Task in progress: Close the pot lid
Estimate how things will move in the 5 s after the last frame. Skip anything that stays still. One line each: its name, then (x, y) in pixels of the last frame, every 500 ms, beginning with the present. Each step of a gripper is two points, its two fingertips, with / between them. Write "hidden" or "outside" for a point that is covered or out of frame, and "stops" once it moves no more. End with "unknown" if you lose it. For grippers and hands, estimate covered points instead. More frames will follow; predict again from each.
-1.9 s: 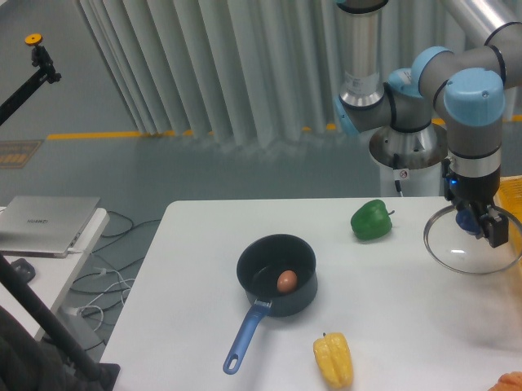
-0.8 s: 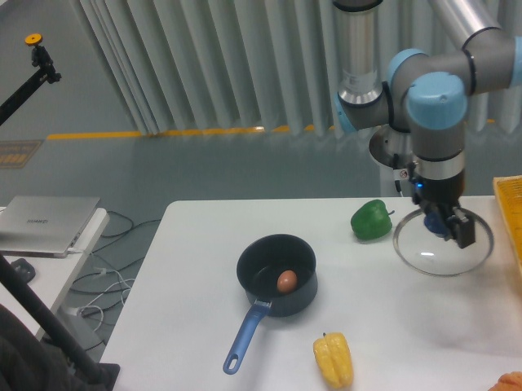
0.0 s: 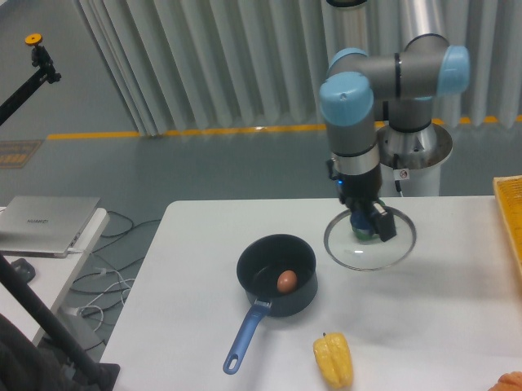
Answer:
glass pot lid with blue knob: (369, 238) (335, 245) (308, 249) (290, 250) (278, 252) (270, 259) (269, 259) (271, 258) stops
gripper: (377, 239)/(366, 229) (336, 247)/(326, 239) (312, 251)/(302, 242) (293, 253)/(285, 244) (282, 253)/(274, 244) (271, 264)/(264, 255) (272, 262)/(265, 253) (274, 261)/(266, 252) stops

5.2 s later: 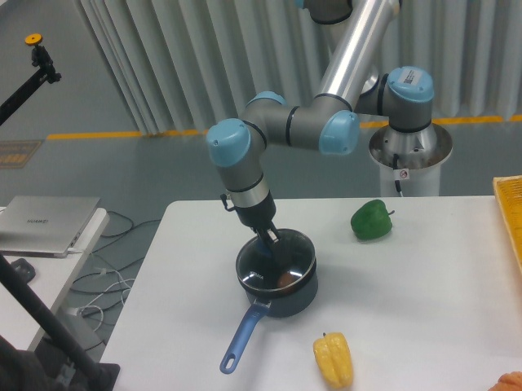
gripper: (279, 263)/(271, 254) (282, 267)/(274, 258) (283, 266)/(275, 257) (283, 269)/(275, 260) (286, 271)/(270, 251) (287, 271)/(268, 248) (284, 268)/(266, 245) (281, 255)/(263, 233) (321, 246)/(296, 228) (411, 247)/(382, 225) (486, 246)/(457, 217)

